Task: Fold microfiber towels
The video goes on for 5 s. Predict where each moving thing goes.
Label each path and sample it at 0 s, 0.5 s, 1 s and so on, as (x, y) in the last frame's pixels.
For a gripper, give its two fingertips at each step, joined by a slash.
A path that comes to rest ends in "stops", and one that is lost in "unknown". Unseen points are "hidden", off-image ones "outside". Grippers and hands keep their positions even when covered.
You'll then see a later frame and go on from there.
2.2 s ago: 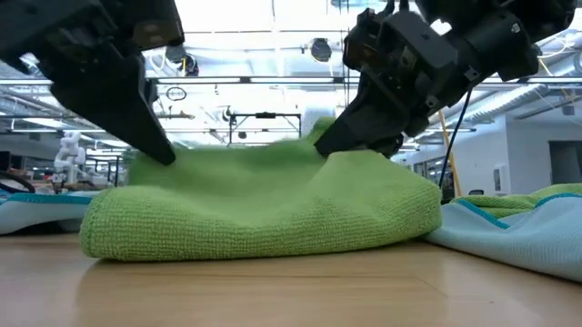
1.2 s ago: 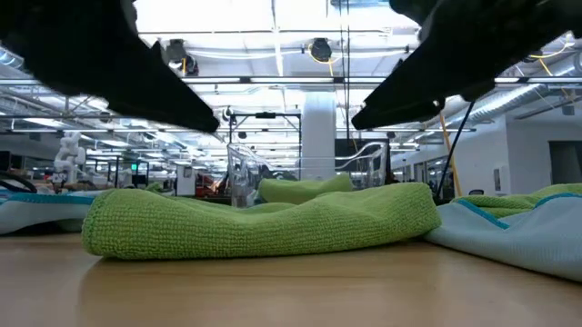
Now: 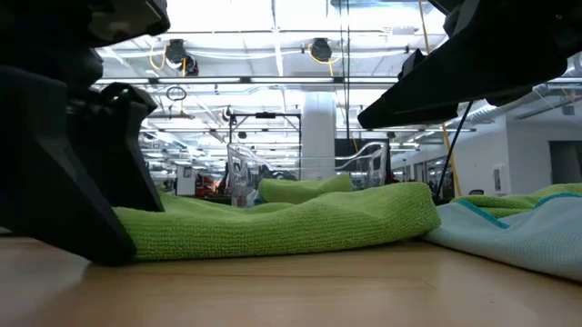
green microfiber towel: (262, 223) (267, 222) (253, 216) (244, 220) (244, 220) (244, 152) (228, 140) (220, 165) (214, 123) (209, 173) (219, 159)
robot's left gripper: (160, 236)/(126, 265) (146, 258)/(140, 264) (124, 213)/(122, 214) (115, 217)/(111, 219) (114, 217)/(110, 219) (52, 134)/(44, 133) (62, 114)/(58, 113) (81, 143)/(77, 143) outside (10, 185)/(6, 185) outside
robot's right gripper: (379, 112)/(361, 128) (387, 110)/(367, 127) (395, 227)/(356, 195) (395, 259)/(356, 218) (373, 275)/(364, 265) (427, 158)/(424, 159) (380, 100)/(378, 103) (355, 144)/(354, 146) (458, 37)/(453, 44) (381, 127)/(380, 130) (393, 50)/(389, 56)

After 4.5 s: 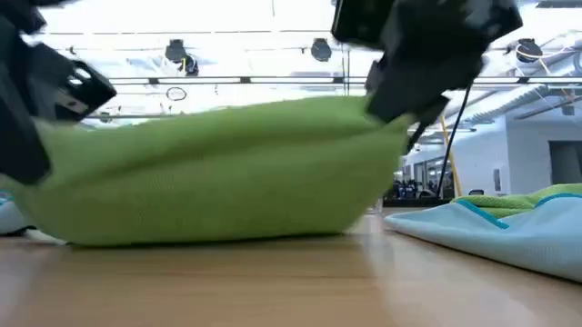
green microfiber towel: (209, 173) (219, 159) (228, 146) (183, 161) (150, 185) (157, 184) (169, 182) (171, 183) (173, 183) (164, 176) (155, 168)
robot's left gripper: (10, 185)/(6, 185) outside outside outside outside outside outside outside outside (41, 164)/(32, 164) outside
robot's right gripper: (381, 127)/(380, 130) (393, 50)/(389, 56) (483, 65)/(479, 74) (385, 119)/(385, 124) (347, 67)/(333, 111) outside/(290, 45) (271, 73)/(249, 108) (340, 194)/(298, 142) (308, 173)/(301, 173) (306, 132)/(306, 137) (269, 99)/(269, 105)

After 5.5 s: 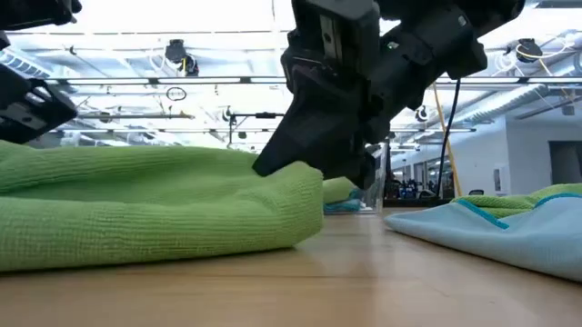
green microfiber towel: (136, 205) (133, 200) (132, 208) (132, 220) (134, 225) (140, 235) (145, 234) (150, 232) (153, 232) (153, 232) (158, 231)
robot's left gripper: outside outside outside (124, 13)/outside (47, 251)/outside (70, 205)/outside (123, 110)/(80, 71) (223, 77)/(204, 30) (256, 116)/(247, 94) (131, 172)/(15, 196) (140, 233)/(79, 304)
robot's right gripper: (254, 178)/(264, 192) (253, 167)/(264, 190) (275, 106)/(285, 126) (180, 72)/(183, 82) (186, 211)/(186, 211) (217, 244)/(217, 244) (290, 108)/(290, 113) (401, 167)/(379, 165) (413, 189)/(381, 178) (384, 124)/(355, 122) (383, 121)/(354, 119)

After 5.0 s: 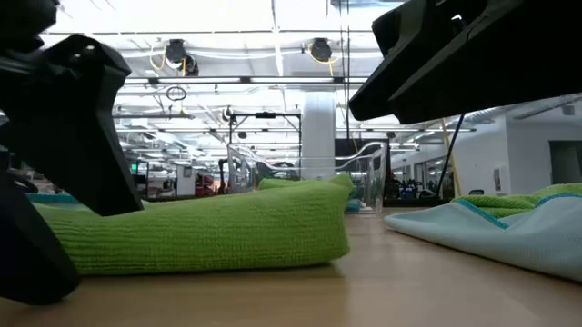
green microfiber towel: (158, 231) (140, 229) (129, 211) (158, 185) (164, 181) (161, 187) (156, 197) (176, 179) (229, 135) (302, 92) (307, 143)
robot's left gripper: (140, 233)/(79, 304) (111, 277)/(89, 300) (139, 192)/(137, 193) (177, 170)/(175, 170) (184, 166)/(182, 166) (183, 180)/(172, 184) (193, 204)/(180, 218) (187, 212)/(185, 214) (245, 115)/(245, 115) (306, 82)/(306, 83) (311, 129)/(311, 130)
robot's right gripper: (383, 121)/(354, 119) (383, 122)/(353, 120) (344, 63)/(316, 71) (284, 145)/(273, 119) (277, 211)/(278, 195) (270, 220)/(270, 219) (270, 226)/(271, 225) (270, 222)/(270, 221) (392, 127)/(375, 127) (428, 57)/(423, 59) (448, 70)/(444, 75)

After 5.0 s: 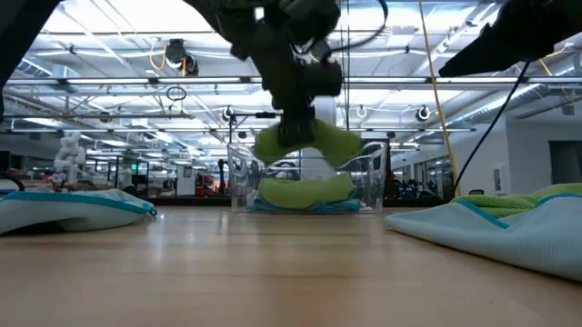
green microfiber towel: (307, 143) (310, 149) (313, 156) (315, 161) (315, 163) (314, 163) (311, 164) (308, 166) (307, 167) (307, 169) (304, 172)
robot's left gripper: (311, 129)/(311, 130) (311, 137)/(312, 138) (315, 141)/(315, 148) (317, 137)/(318, 149) (308, 107)/(313, 112) (285, 143)/(291, 154) (275, 155)/(275, 156) (271, 147)/(269, 152) (293, 114)/(296, 124) (285, 149)/(285, 149) (279, 164)/(279, 164)

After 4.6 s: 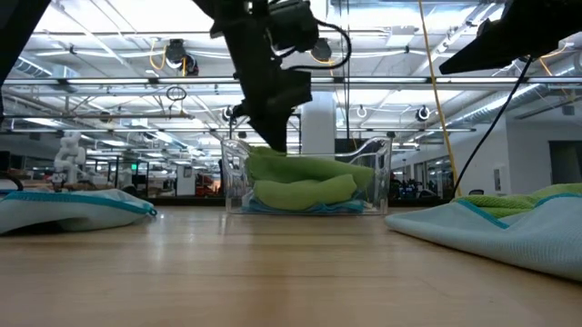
light blue towel with teal trim: (62, 212) (62, 212) (62, 212) (62, 212) (62, 212) (62, 212) (62, 213) (63, 213) (73, 186) (99, 146) (105, 146)
robot's left gripper: (282, 156)/(282, 156) (284, 154)/(285, 154) (261, 160)/(262, 160) (271, 138)/(271, 138) (233, 67)/(233, 67) (90, 135)/(94, 132) (87, 175)/(85, 178) (79, 233)/(78, 235) (114, 168)/(114, 168) (227, 34)/(227, 34) outside
robot's right gripper: (452, 66)/(445, 72) (452, 66)/(445, 72) (452, 67)/(445, 73) (452, 66)/(445, 72) (449, 58)/(443, 67) (455, 15)/(441, 41) outside/(471, 12) outside/(465, 9) outside/(436, 17) outside (301, 4)/(293, 46)

